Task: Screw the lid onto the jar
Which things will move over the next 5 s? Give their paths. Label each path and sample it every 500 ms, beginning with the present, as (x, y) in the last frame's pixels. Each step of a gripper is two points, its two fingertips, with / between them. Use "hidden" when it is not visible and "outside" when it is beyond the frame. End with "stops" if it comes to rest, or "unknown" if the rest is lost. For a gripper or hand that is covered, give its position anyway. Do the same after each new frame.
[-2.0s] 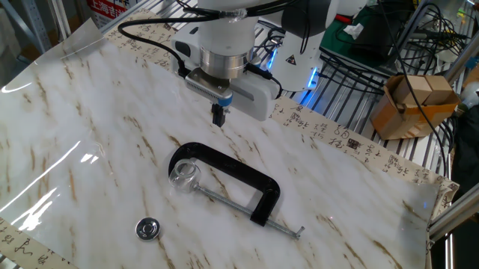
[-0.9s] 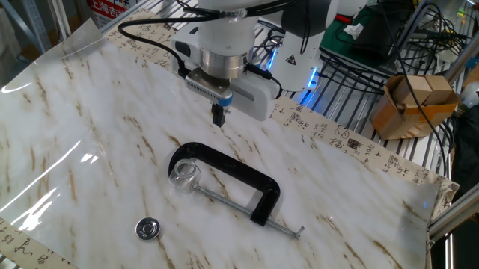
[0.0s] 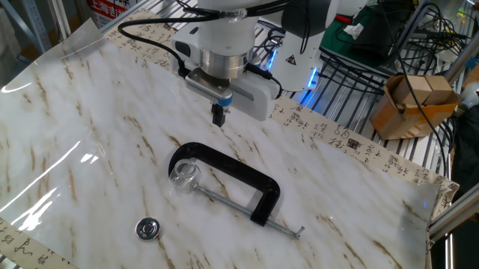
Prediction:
gripper: (218, 123)/(218, 123) (218, 123)/(218, 123) (220, 125)/(220, 125) (218, 126)/(218, 126) (211, 137)/(211, 137) (198, 150)/(198, 150) (188, 161)/(188, 161) stops

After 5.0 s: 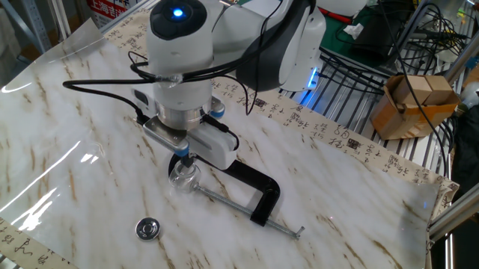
gripper: (187, 163)/(187, 163) (187, 163)/(187, 163) (184, 164)/(184, 164) (172, 182)/(172, 182) (167, 197)/(167, 197) (162, 205)/(162, 205) (156, 211)/(156, 211) (151, 219)/(151, 219) (148, 224)/(148, 224) stops

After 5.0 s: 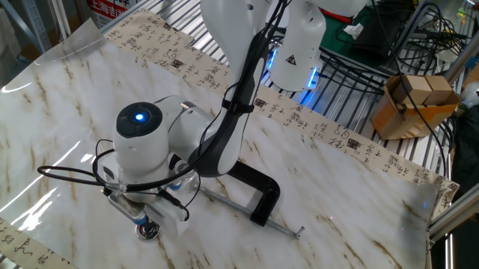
gripper: (148, 226)/(148, 226) (148, 226)/(148, 226) (148, 226)/(148, 226) (135, 216)/(162, 236) (135, 219)/(162, 239) stops

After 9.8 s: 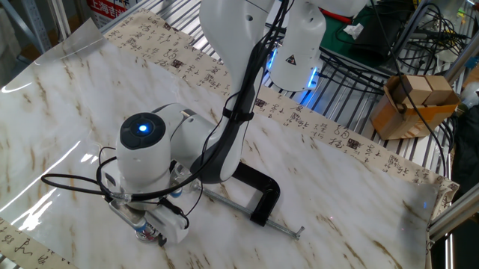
gripper: (140, 225)/(154, 236) (137, 218)/(163, 240) (137, 218)/(163, 240) (137, 218)/(163, 240) (137, 219)/(163, 240) (137, 219)/(163, 240) (137, 220)/(163, 240) (137, 220)/(163, 240) (137, 220)/(163, 240) (137, 220)/(163, 240) (143, 224)/(157, 235)

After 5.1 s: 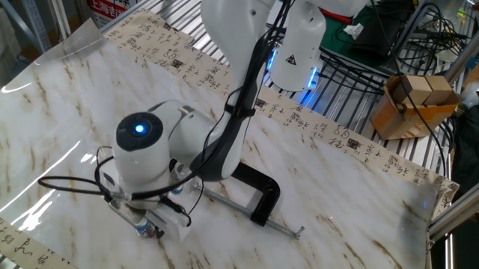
round silver jar lid: (147, 227) (150, 218) (155, 202) (161, 187) (166, 184) (174, 181) (175, 181) (176, 178) (186, 169) (188, 164) (188, 163)
gripper: (143, 222)/(158, 234) (145, 210)/(161, 222) (150, 197)/(165, 209) (154, 183)/(170, 195) (161, 178)/(177, 190) (170, 175)/(185, 187) (170, 174)/(184, 187) (170, 175)/(184, 188) (179, 167)/(193, 179) (183, 159)/(198, 170) (182, 159)/(197, 170)

